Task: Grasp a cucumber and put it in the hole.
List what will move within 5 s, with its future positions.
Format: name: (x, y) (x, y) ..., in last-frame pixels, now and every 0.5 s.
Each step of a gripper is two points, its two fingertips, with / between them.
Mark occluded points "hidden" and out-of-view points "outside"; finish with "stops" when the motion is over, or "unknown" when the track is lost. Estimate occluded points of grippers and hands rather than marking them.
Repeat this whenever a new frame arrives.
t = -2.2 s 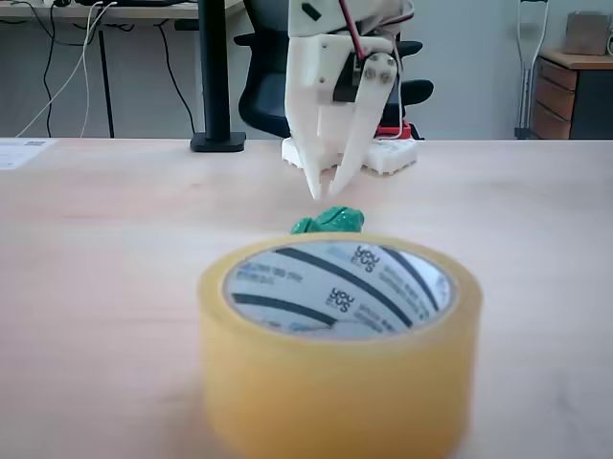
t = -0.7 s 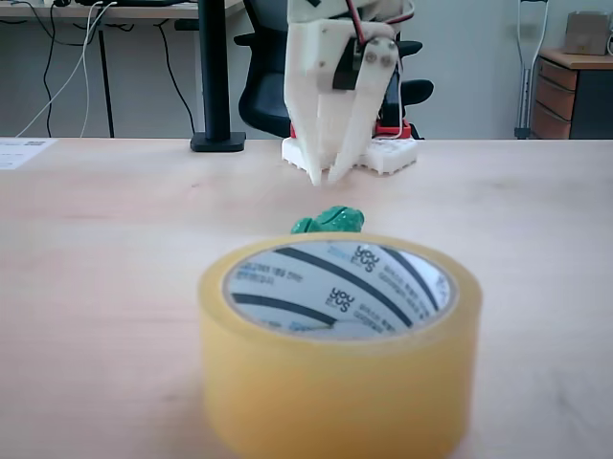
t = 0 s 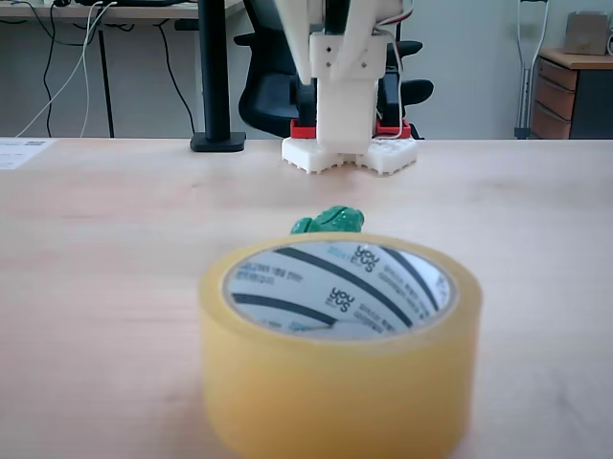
green toy cucumber: (329, 228) (329, 228) (329, 228) (337, 230) (344, 233) (343, 234) (340, 225) (335, 180) (330, 134) (321, 120) (311, 112)
gripper: (309, 96)/(318, 96) (322, 133)/(374, 134) (323, 181)/(400, 184) (320, 230)/(393, 234) (316, 247)/(383, 252) (303, 262)/(356, 267) (303, 261)/(335, 264) (301, 241)/(329, 243) (304, 177)/(331, 178) (294, 95)/(326, 96) (285, 122)/(321, 122)

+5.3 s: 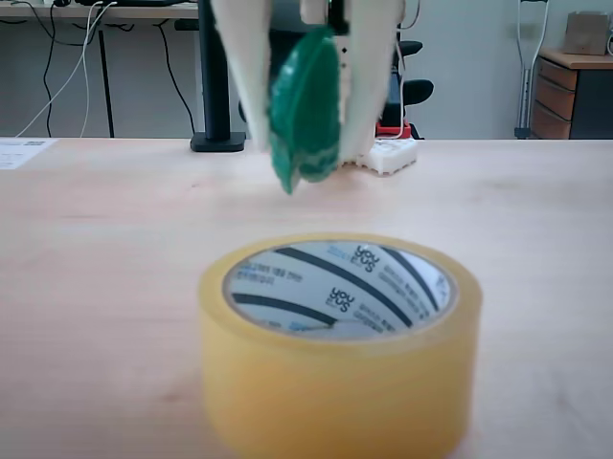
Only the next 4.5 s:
green toy cucumber: (306, 108) (351, 205) (397, 302) (336, 340) (306, 344) stops
gripper: (277, 162)/(315, 163) (300, 215)/(340, 216) (306, 194)/(490, 198) (307, 194)/(470, 199) (318, 121)/(375, 121) (329, 99)/(350, 99) (334, 131)/(334, 131) (333, 149)/(333, 149) (333, 183)/(333, 183) (332, 187)/(332, 187)

